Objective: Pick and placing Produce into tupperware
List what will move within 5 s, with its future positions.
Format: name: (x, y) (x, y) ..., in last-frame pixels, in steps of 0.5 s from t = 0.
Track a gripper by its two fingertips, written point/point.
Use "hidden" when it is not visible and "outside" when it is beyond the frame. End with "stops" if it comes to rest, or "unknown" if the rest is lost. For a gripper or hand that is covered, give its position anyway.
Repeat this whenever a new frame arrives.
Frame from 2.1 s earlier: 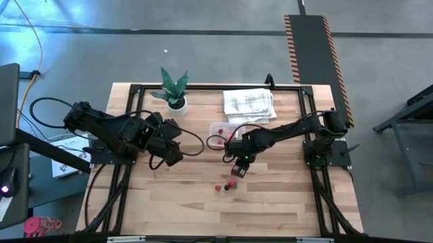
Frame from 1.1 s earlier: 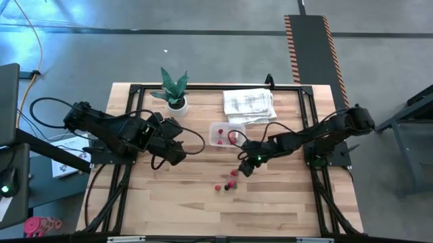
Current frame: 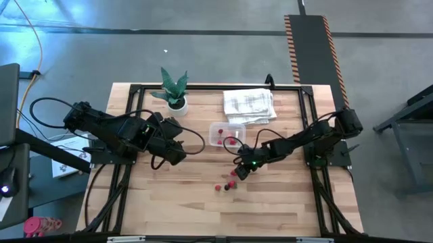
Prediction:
red strawberry: (234, 173) (233, 172) (233, 152) hidden hidden hidden hidden (231, 136) stops
robot's left gripper: (176, 131)/(183, 141) (176, 131)/(183, 141) (176, 131)/(183, 141) (176, 131)/(183, 141) (176, 131)/(183, 141) (177, 131)/(183, 142) (193, 143)/(195, 155) (222, 170)/(220, 182) (226, 183)/(221, 194) (223, 190)/(217, 199) (222, 190)/(218, 198)
robot's right gripper: (236, 173)/(240, 169) (237, 170)/(237, 170) (232, 153)/(232, 153) (234, 136)/(234, 136) (230, 140)/(230, 140) (227, 143)/(230, 140) (246, 138)/(250, 132) (267, 124)/(272, 118) stops

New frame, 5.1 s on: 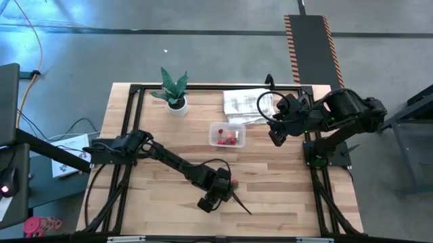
robot's left gripper: (222, 191)/(218, 197) (221, 188)/(221, 188) (241, 161)/(241, 161) (232, 134)/(232, 134) (228, 138)/(228, 138) (225, 139)/(225, 144) (225, 147)/(222, 155) (222, 150)/(220, 158) (223, 172)/(218, 178) (228, 179)/(223, 185) (228, 180)/(223, 186)

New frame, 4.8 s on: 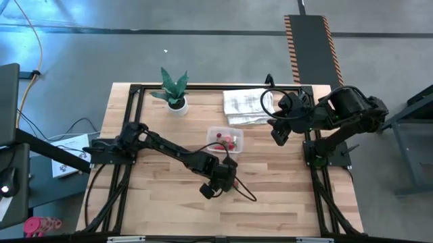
red strawberry with green top: (233, 184) hidden hidden (237, 191) (237, 191) hidden hidden (237, 192) (237, 192) hidden hidden
robot's left gripper: (228, 180)/(223, 186) (233, 181)/(228, 187) (232, 181)/(227, 187) (221, 170)/(218, 178) (192, 147)/(191, 155) (165, 126)/(166, 134) (159, 123)/(160, 132) (159, 125)/(160, 134) (159, 123)/(161, 132) stops
robot's right gripper: (268, 121)/(273, 116) (268, 121)/(272, 116) (268, 122)/(272, 116) (264, 128)/(269, 122) (254, 156)/(259, 150) (238, 182)/(243, 176) (235, 192)/(238, 185) (230, 188)/(233, 182) (236, 191)/(239, 184) stops

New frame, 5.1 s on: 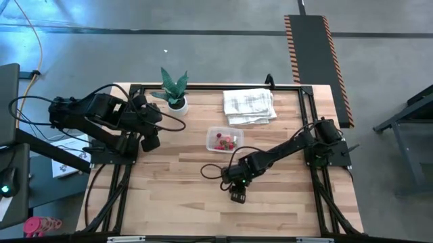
robot's left gripper: (159, 120)/(162, 129) (159, 120)/(162, 129) (159, 120)/(162, 129) (159, 120)/(162, 129) (159, 120)/(162, 129) (159, 120)/(162, 129) (159, 120)/(162, 128) (191, 141)/(191, 150) (217, 171)/(214, 177) (226, 178)/(222, 185) (230, 181)/(225, 187)
robot's right gripper: (235, 193)/(236, 187) (234, 193)/(235, 187) (234, 192)/(235, 188) (235, 188)/(235, 188) (229, 149)/(229, 149) (225, 141)/(225, 141) (224, 145)/(226, 141) (247, 143)/(250, 138) (254, 144)/(258, 140) (259, 141)/(262, 136) (267, 129)/(270, 125)

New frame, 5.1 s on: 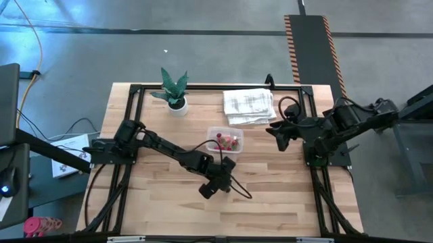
dark round berry: (227, 189) (240, 194) (246, 190) (251, 186) hidden hidden hidden hidden hidden hidden hidden
robot's left gripper: (229, 181)/(224, 188) (230, 183)/(225, 189) (224, 176)/(221, 183) (192, 135)/(193, 144) (174, 117)/(177, 126) stops
robot's right gripper: (266, 129)/(270, 125) (265, 129)/(269, 125) (263, 136)/(266, 132) (266, 169)/(271, 166) (248, 189)/(253, 185) (249, 197)/(254, 193) (248, 194)/(253, 191) (247, 192)/(252, 189) (249, 194)/(251, 193) (243, 168)/(243, 168) (229, 141)/(229, 141)

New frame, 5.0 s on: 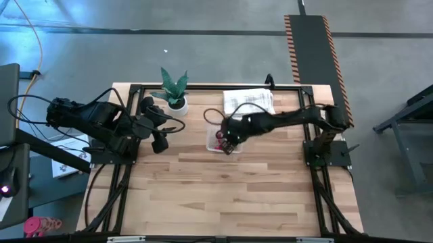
robot's left gripper: (173, 118)/(176, 127) (172, 119)/(176, 127) (172, 119)/(176, 127) (172, 119)/(175, 128) (172, 119)/(176, 128) (171, 118)/(174, 125) (173, 122)/(174, 125) (177, 132)/(177, 132) (171, 130)/(171, 130) stops
robot's right gripper: (229, 141)/(229, 141) (231, 141)/(234, 137) (248, 140)/(248, 139) (245, 141)/(245, 141) (241, 134)/(241, 134) (243, 125)/(243, 125) (251, 123)/(251, 123) (264, 110)/(264, 110) (283, 122)/(283, 122) (273, 134)/(273, 134) (273, 132)/(273, 132)

